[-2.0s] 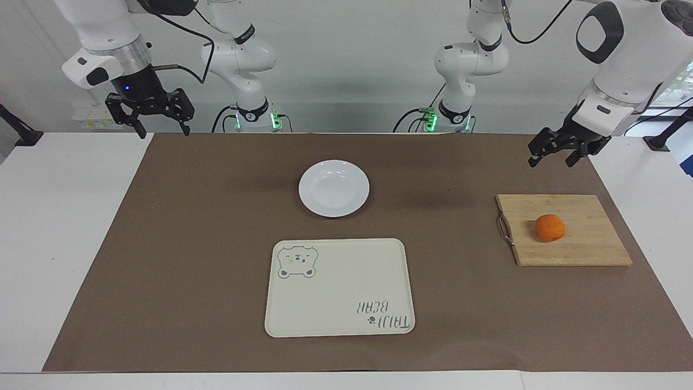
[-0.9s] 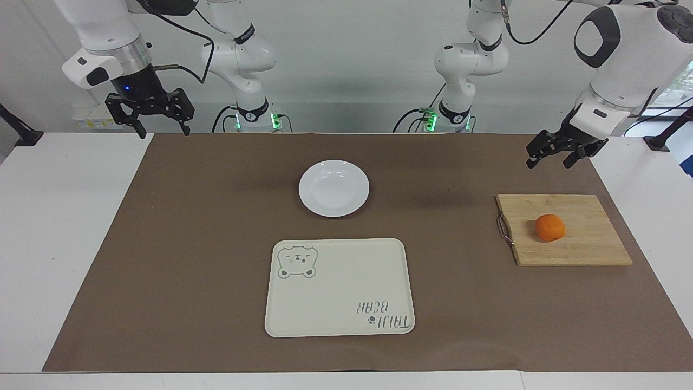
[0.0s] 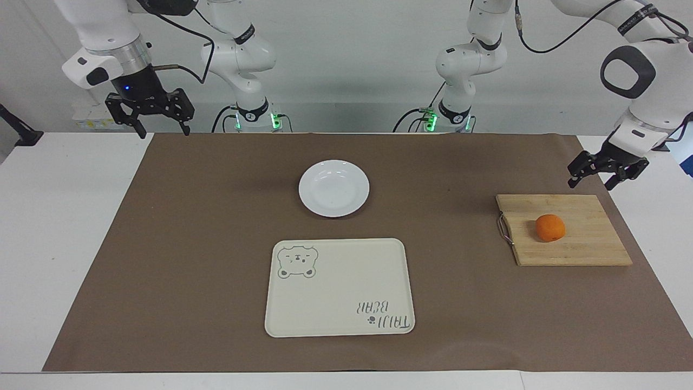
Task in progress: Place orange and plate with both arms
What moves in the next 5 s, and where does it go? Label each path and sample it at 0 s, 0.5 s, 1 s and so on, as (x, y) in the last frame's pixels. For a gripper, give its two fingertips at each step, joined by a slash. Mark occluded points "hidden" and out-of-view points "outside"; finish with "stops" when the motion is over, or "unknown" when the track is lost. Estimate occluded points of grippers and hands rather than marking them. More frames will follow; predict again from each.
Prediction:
orange: (550, 227) (550, 227) (550, 227) (552, 228) (553, 229) (553, 226) (560, 220) (580, 199) (576, 181) (512, 176) (418, 162)
right gripper: (571, 187)/(607, 190) (570, 196)/(605, 199) (548, 225)/(581, 228) (541, 232)/(572, 236) (537, 232)/(568, 235) (537, 229)/(568, 232) (543, 223)/(575, 225) (561, 202)/(597, 204) (556, 184)/(594, 184) (495, 179)/(529, 181) (404, 165)/(433, 168)

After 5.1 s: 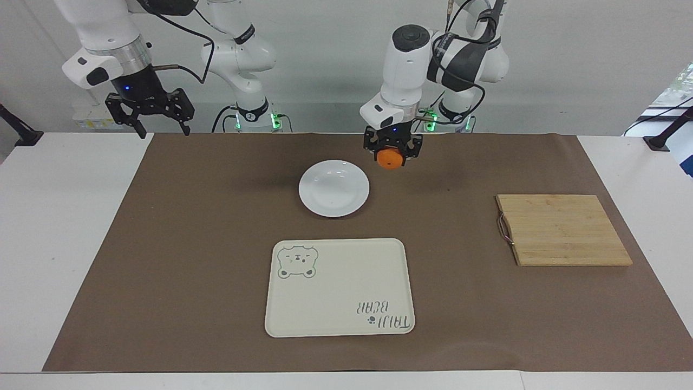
orange: (390, 157) (360, 173) (333, 178) stops
left gripper: (143, 138)/(187, 134) (143, 138)/(187, 134) (143, 138)/(187, 134) (143, 138)/(187, 134) (143, 138)/(187, 134) (144, 138)/(188, 134) (156, 144)/(199, 139) (207, 174)/(243, 166) (261, 195)/(289, 186) (286, 195)/(307, 186) (292, 192)/(312, 184)
right gripper: (376, 160)/(404, 164) (347, 176)/(372, 181) (320, 179)/(346, 183) (340, 184)/(372, 189) (398, 198)/(434, 202) (469, 185)/(509, 188) (512, 159)/(553, 162) (519, 151)/(560, 154) (519, 150)/(561, 153) stops

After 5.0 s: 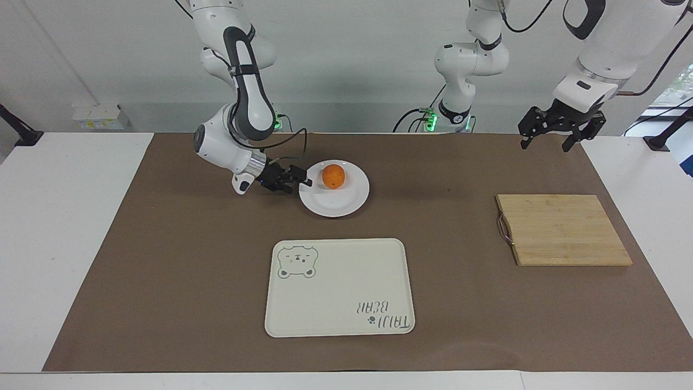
orange: (334, 177) (334, 177) (337, 177) (347, 193) (358, 222) (361, 244) (358, 277) (354, 292) (351, 292) (347, 291) (345, 291)
white plate: (334, 188) (334, 188) (337, 188) (342, 196) (346, 211) (344, 239) (344, 268) (344, 278) stops
left gripper: (292, 192)/(312, 184) (299, 189)/(316, 183) (308, 187)/(313, 185) (313, 194)/(318, 192) (314, 209)/(319, 207) (307, 235)/(313, 233) (309, 262)/(314, 260) (310, 272)/(315, 270) (298, 277)/(311, 271) (264, 278)/(289, 271) (233, 262)/(263, 258)

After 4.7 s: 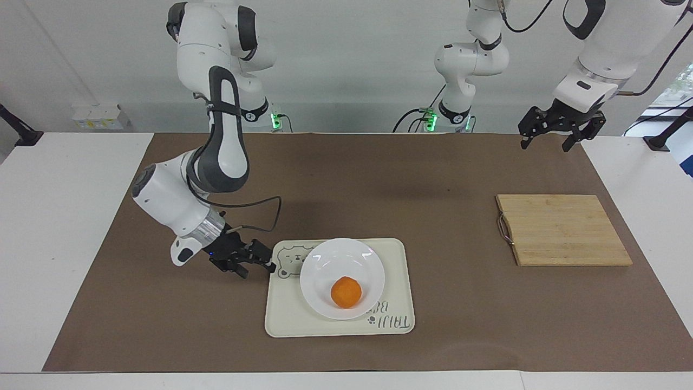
left gripper: (246, 277)/(275, 271) (224, 252)/(254, 250) (207, 224)/(238, 226) (190, 192)/(222, 195) (161, 161)/(196, 164) (137, 139)/(176, 140) (129, 123)/(171, 124) (133, 115)/(174, 116) (136, 114)/(177, 115) (138, 117)/(180, 118) (140, 121)/(182, 122)

